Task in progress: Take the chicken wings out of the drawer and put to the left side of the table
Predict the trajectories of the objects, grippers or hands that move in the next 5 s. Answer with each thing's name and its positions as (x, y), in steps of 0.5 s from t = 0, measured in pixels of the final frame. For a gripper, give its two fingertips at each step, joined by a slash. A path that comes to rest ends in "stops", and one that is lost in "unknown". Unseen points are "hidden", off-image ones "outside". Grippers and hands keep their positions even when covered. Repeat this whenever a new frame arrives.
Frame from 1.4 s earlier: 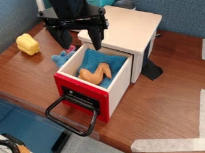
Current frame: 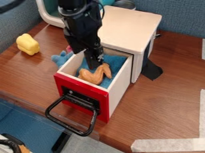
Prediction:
toy chicken wing: (95, 74) (95, 74) (95, 74) (95, 74) (95, 74) (95, 72) (94, 68) (91, 62) (79, 47) (48, 37) (25, 42)
black robot gripper: (76, 53)/(92, 69) (78, 57)/(91, 74) (80, 61)/(90, 78) (84, 65)/(93, 81) (89, 68)/(99, 84) (92, 68)/(100, 83) (93, 67)/(100, 79) (92, 64)/(97, 73) (80, 48)/(85, 57) (50, 37)/(55, 45) (29, 41)/(33, 49)

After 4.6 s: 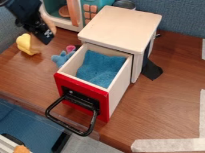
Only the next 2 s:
toy chicken wing: (42, 35) (24, 44) (18, 56) (11, 68) (8, 75)
black robot gripper: (44, 35)/(49, 43) (28, 42)/(32, 51) (23, 52)/(29, 63) (19, 61)/(25, 75) (16, 67)/(23, 82)

